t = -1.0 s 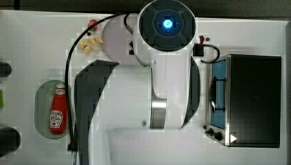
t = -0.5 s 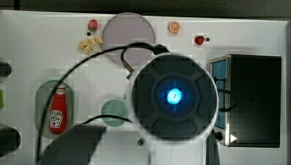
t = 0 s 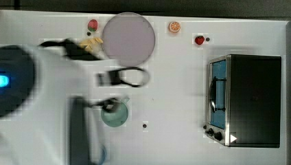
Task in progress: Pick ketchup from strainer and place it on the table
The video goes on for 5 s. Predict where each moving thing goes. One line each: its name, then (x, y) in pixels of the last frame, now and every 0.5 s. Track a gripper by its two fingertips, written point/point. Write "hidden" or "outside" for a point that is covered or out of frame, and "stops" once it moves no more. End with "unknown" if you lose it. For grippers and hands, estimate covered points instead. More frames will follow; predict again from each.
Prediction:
red ketchup bottle: hidden (58, 110) (58, 110) (58, 110) (58, 110) (55, 108) (49, 106) (44, 103) hidden hidden hidden
gripper: (109, 100)/(81, 83) (51, 113)/(22, 108) (39, 116)/(12, 116) (62, 122)/(40, 121) (64, 123)/(43, 122) (66, 119)/(48, 118) (61, 116)/(47, 115) (43, 119)/(26, 115) (39, 112)/(20, 107) (85, 78)/(67, 71) (155, 68)/(142, 56)

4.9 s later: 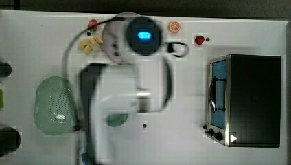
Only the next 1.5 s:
gripper: (141, 67)/(127, 56) (171, 86)/(160, 74) (158, 100)/(148, 90) (159, 104)/(145, 91)

